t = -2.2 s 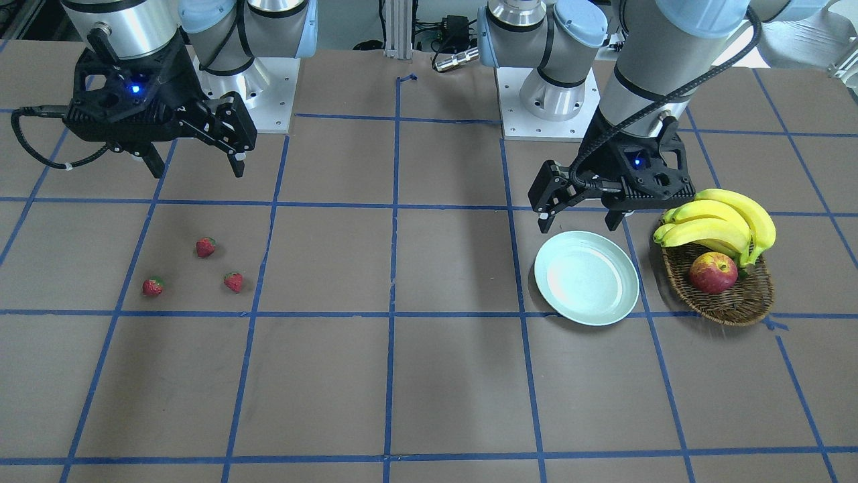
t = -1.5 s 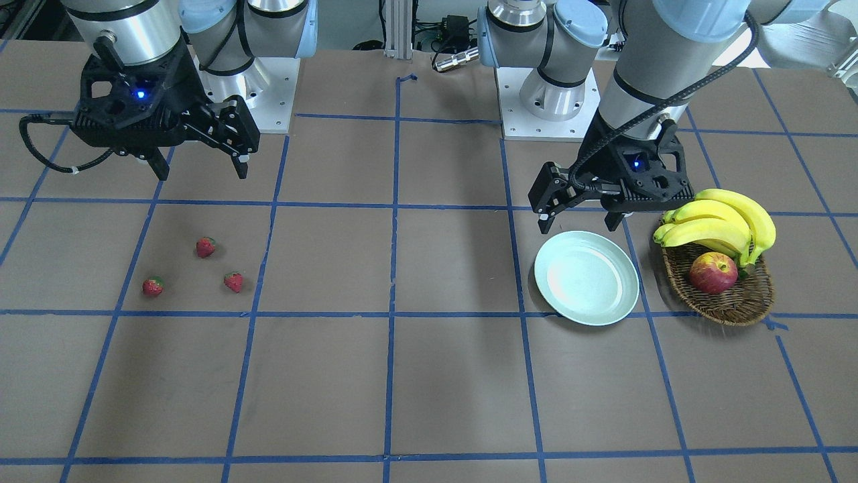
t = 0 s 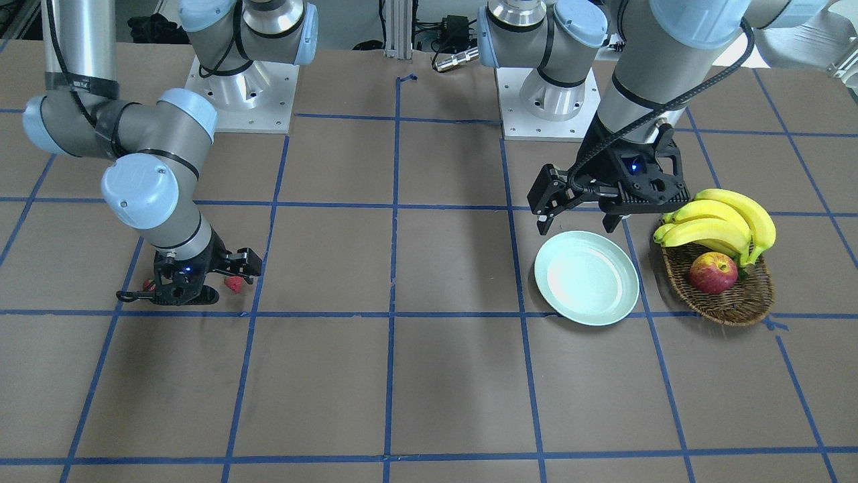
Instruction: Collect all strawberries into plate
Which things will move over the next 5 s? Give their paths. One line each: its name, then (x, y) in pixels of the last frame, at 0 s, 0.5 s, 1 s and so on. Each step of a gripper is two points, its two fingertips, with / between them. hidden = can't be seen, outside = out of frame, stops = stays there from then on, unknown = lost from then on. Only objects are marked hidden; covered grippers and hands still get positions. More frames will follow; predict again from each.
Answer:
red strawberry: (235, 282) (236, 284) (237, 287) (272, 288) (335, 288) (393, 288) (401, 295) (408, 300) (411, 300) stops
robot's left gripper: (603, 228)/(543, 231) (600, 226)/(541, 229) (598, 224)/(539, 227) (602, 225)/(543, 227) (606, 225)/(546, 228) (607, 225)/(547, 226) (615, 204)/(554, 207) (611, 185)/(548, 186) (596, 188)/(534, 188) (548, 221)/(491, 224) (480, 263)/(429, 272)
robot's right gripper: (251, 281)/(202, 283) (256, 279)/(215, 280) (244, 283)/(227, 283) (280, 286)/(263, 286) (352, 278)/(336, 275) (408, 291)/(392, 286) (424, 297)/(400, 291) (381, 289)/(345, 284) (286, 268)/(250, 265) (229, 264)/(194, 258) (220, 256)/(188, 249)

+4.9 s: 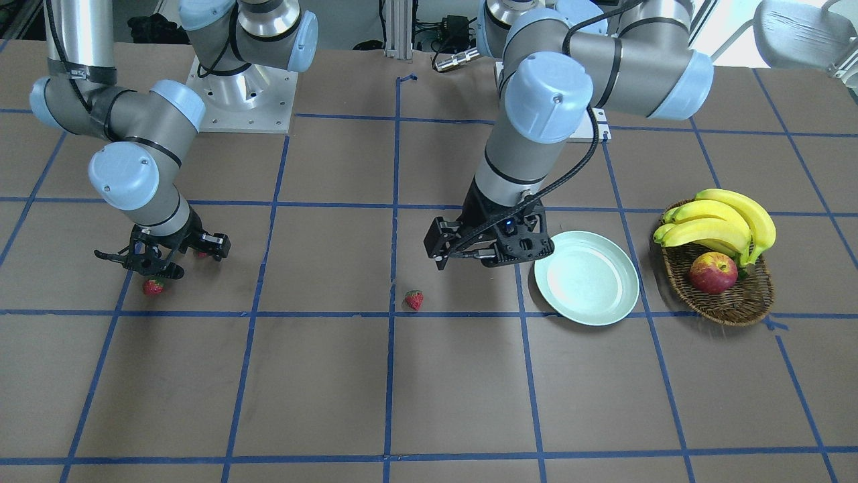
red strawberry: (416, 299) (416, 302) (416, 304) hidden hidden hidden hidden (585, 282) hidden hidden (572, 251)
red strawberry: (205, 247) (208, 251) (210, 255) (265, 250) (331, 243) (377, 247) (412, 259) (447, 270) (447, 272) hidden hidden
robot's left gripper: (494, 256)/(442, 265) (448, 279)/(400, 290) (441, 292)/(400, 304) (433, 295)/(403, 304) (428, 296)/(413, 300) (504, 289)/(488, 292) (567, 280)/(551, 281) (590, 280)/(575, 279) (605, 283)/(568, 281) (556, 277)/(510, 273) (481, 268)/(438, 259)
robot's right gripper: (220, 257)/(187, 249) (214, 253)/(198, 250) (220, 258)/(203, 256) (277, 259)/(260, 258) (345, 247)/(330, 245) (392, 242)/(377, 240) (438, 267)/(423, 265) (457, 275)/(434, 271) (421, 271)/(375, 264) (307, 277)/(257, 271) (209, 284)/(156, 282)

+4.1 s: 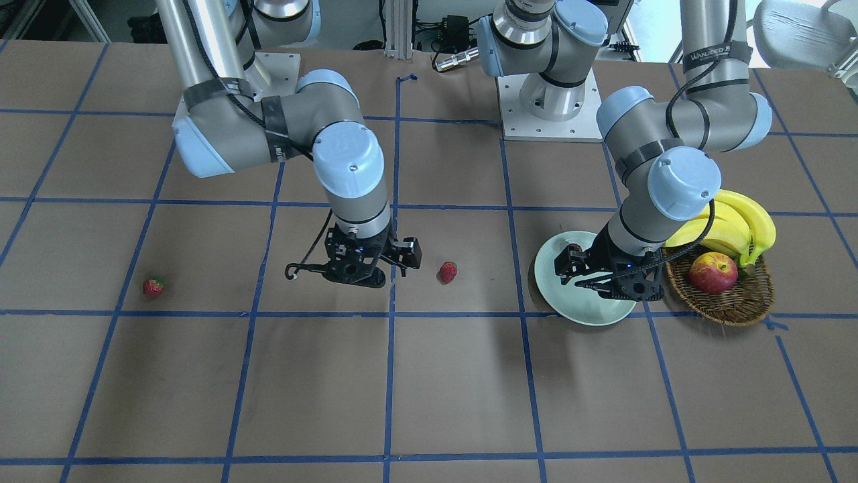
red strawberry: (446, 272) hidden hidden hidden hidden (486, 293) (570, 295) (584, 285) (597, 275) (607, 267) (607, 267)
red strawberry: (154, 286) (154, 286) (154, 286) (153, 287) (151, 288) (149, 288) (150, 287) hidden hidden hidden (441, 263)
robot's left gripper: (607, 282)/(564, 281) (538, 275)/(492, 270) (475, 269)/(433, 259) (465, 269)/(430, 262) (454, 271)/(440, 268) (493, 286)/(478, 285) (589, 284)/(574, 284) (600, 272)/(585, 272) (633, 269)/(586, 270) (635, 252)/(586, 253) (626, 251)/(577, 252)
robot's right gripper: (404, 271)/(356, 265) (286, 279)/(235, 274) (195, 285)/(143, 283) (182, 290)/(132, 291) (179, 286)/(132, 287) (163, 291)/(143, 291) (178, 290)/(159, 290) (265, 284)/(247, 282) (376, 264)/(359, 262) (442, 260)/(426, 258) (454, 260)/(428, 258)

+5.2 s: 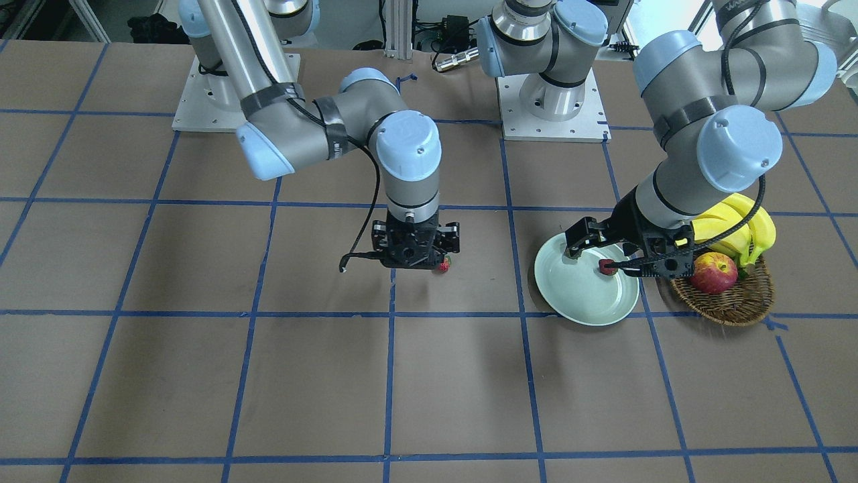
red strawberry: (441, 263) (441, 263) (441, 263) (441, 263) hidden hidden hidden (452, 271) (488, 271) (528, 271) (560, 271)
robot's left gripper: (622, 250)/(573, 251) (562, 241)/(513, 239) (502, 258)/(459, 238) (469, 266)/(434, 238) (463, 272)/(429, 245) (459, 272)/(428, 248) (450, 267)/(438, 258) (488, 278)/(474, 270) (584, 287)/(567, 283) (591, 277)/(572, 272) (616, 280)/(571, 269)
robot's right gripper: (442, 257)/(401, 256) (352, 223)/(294, 220) (322, 176)/(255, 171) (296, 184)/(225, 179) (273, 180)/(201, 174) (244, 163)/(168, 156) (224, 166)/(150, 163) (245, 154)/(175, 156) (223, 155)/(152, 150) (220, 165)/(150, 157) (238, 172)/(167, 167)

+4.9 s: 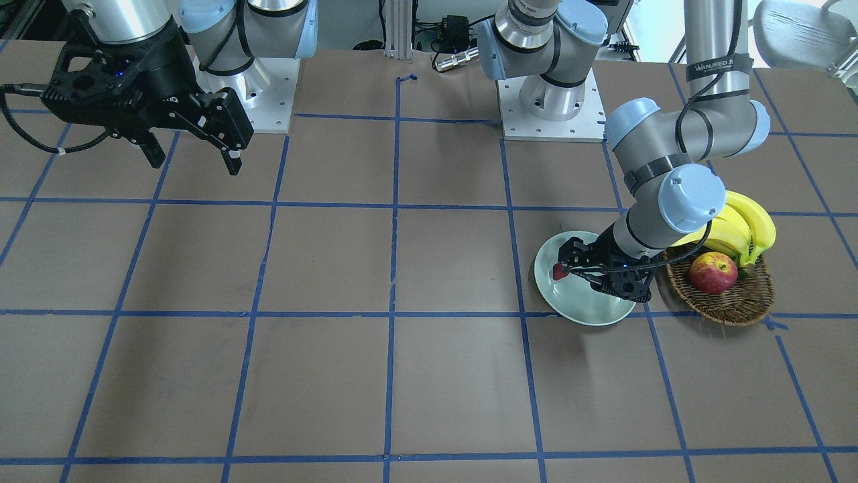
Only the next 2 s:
robot's left gripper: (611, 280)/(569, 269) (630, 253)/(575, 239) (618, 210)/(551, 199) (620, 197)/(550, 188) (631, 189)/(560, 184)

